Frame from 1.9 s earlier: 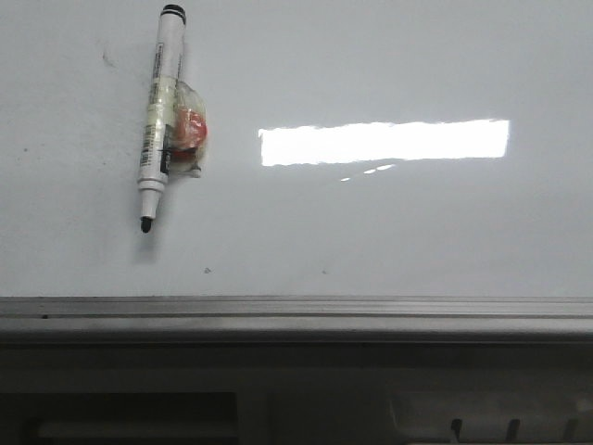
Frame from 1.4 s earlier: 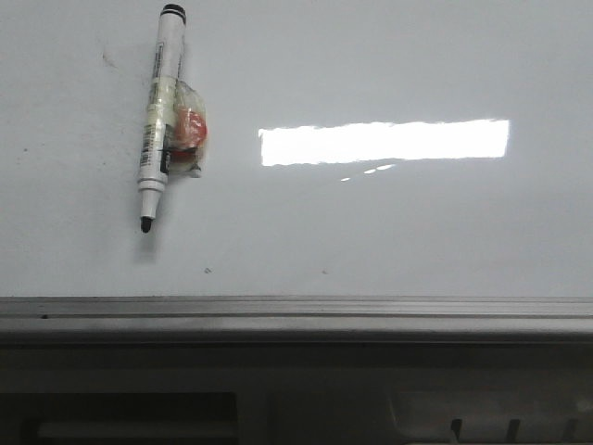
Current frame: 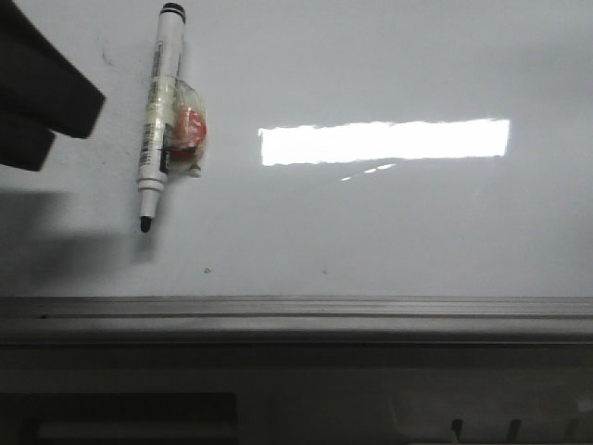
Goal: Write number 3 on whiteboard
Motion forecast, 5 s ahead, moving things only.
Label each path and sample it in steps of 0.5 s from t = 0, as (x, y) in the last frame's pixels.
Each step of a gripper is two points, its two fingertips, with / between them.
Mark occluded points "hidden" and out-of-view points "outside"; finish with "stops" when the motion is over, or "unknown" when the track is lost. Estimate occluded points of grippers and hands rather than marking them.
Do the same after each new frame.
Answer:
white marker with taped red magnet: (169, 119) (213, 55) (241, 4) (202, 3) (163, 2) (148, 1) (240, 1) (315, 4) (318, 28) (308, 77) (317, 121)
black gripper: (96, 117)/(48, 153) (180, 103)/(139, 112) (246, 93)/(211, 79) outside outside outside outside outside (284, 9)/(324, 6) (288, 41)/(331, 42) (293, 82)/(339, 89)

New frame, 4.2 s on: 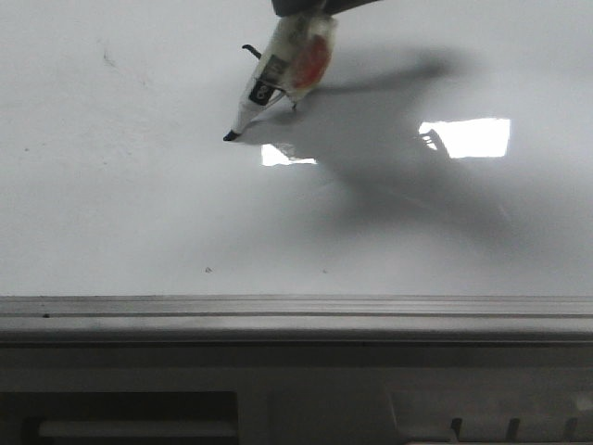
white marker with taped red magnet: (301, 44) (312, 99) hidden hidden hidden hidden (128, 7) (150, 34) (164, 52) stops
black gripper: (284, 9)/(324, 6) (290, 61)/(335, 65) outside outside outside outside (141, 53)/(107, 67) (162, 88)/(127, 97) outside outside outside

